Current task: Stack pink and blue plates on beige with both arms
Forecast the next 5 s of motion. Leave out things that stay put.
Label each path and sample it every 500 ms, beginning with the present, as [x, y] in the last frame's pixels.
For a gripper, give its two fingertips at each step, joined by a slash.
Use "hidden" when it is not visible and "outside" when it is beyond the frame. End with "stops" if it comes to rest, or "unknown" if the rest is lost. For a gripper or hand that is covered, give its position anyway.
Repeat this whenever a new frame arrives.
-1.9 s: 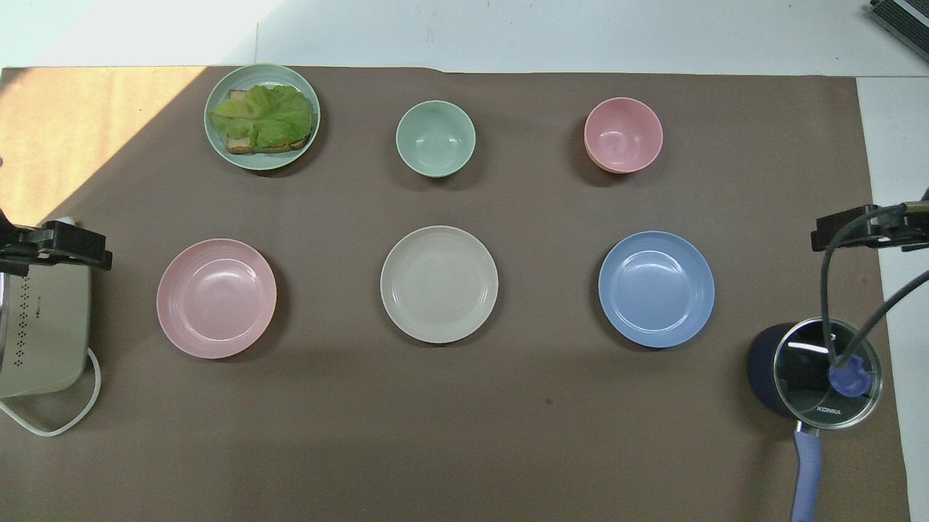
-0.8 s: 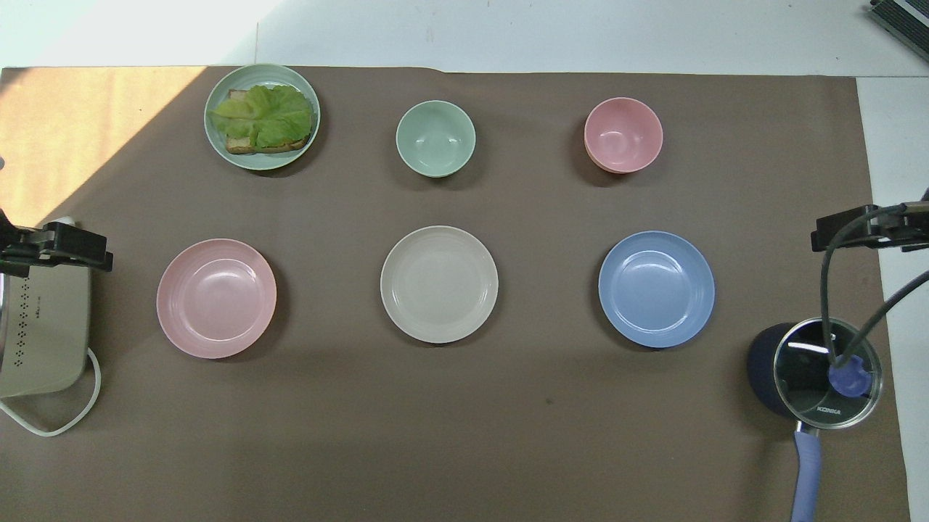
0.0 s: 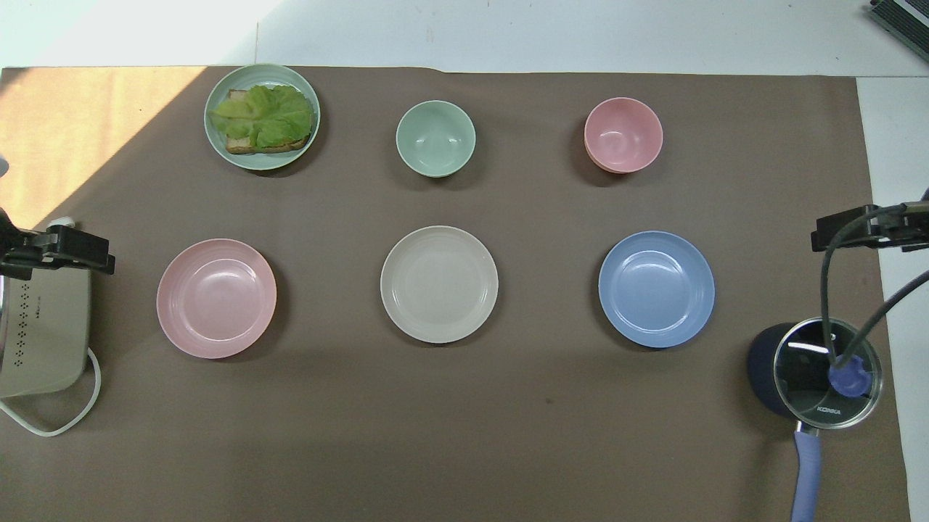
pink plate: [216, 299] [216, 299] [216, 299] [216, 299] [216, 299] [216, 299] [220, 316] [206, 306] [296, 286] [391, 287] [432, 286]
robot's left gripper: [105, 264]/[26, 270] [110, 269]/[33, 275] [115, 277]/[48, 287] [162, 289]/[104, 298] [179, 309]/[127, 320] [184, 322]/[138, 333] [165, 330]/[161, 331] [134, 325]/[131, 326] [226, 305]/[223, 306] [339, 304]/[336, 305] [385, 301]/[368, 306]
robot's right gripper: [909, 242]/[824, 242] [909, 242]/[824, 242] [911, 242]/[826, 242] [911, 242]/[826, 242] [911, 242]/[826, 242] [912, 241]/[827, 240] [898, 236]/[816, 236] [862, 238]/[786, 238] [823, 242]/[755, 242] [772, 255]/[713, 255] [748, 274]/[695, 273]

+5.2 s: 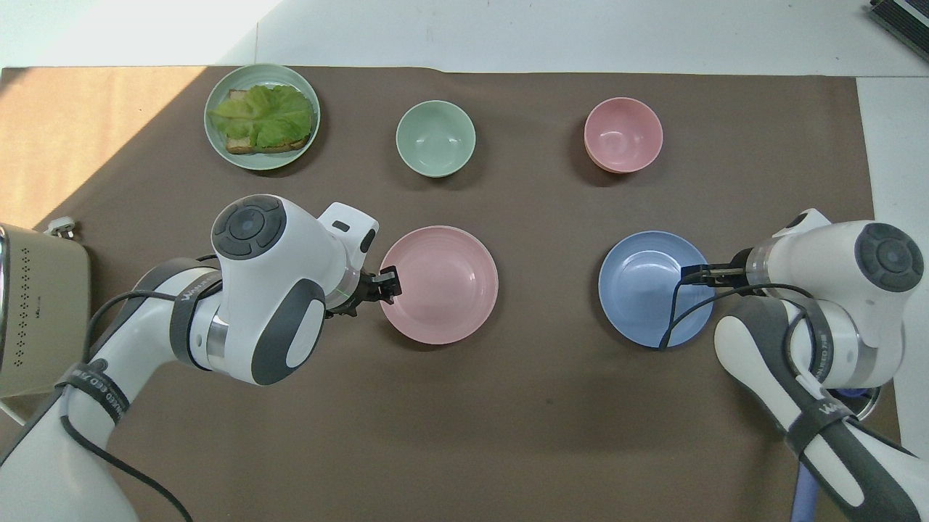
blue plate: [656, 289] [656, 289] [644, 282] [623, 262] [503, 260] [451, 278] [447, 282] [442, 284] stops
robot's left gripper: [386, 295]/[355, 306] [310, 261]/[253, 275] [189, 244]/[121, 254] [132, 241]/[54, 251] [123, 241]/[45, 252] stops
robot's right gripper: [740, 279]/[690, 278] [724, 289]/[685, 285] [699, 284]/[695, 283] [688, 265]/[686, 265] [565, 266]/[563, 265] [512, 286]/[509, 285] [508, 283]/[506, 282] [502, 287]/[499, 287] [511, 277]/[481, 274] [605, 234]/[552, 222] [767, 226]/[706, 211]

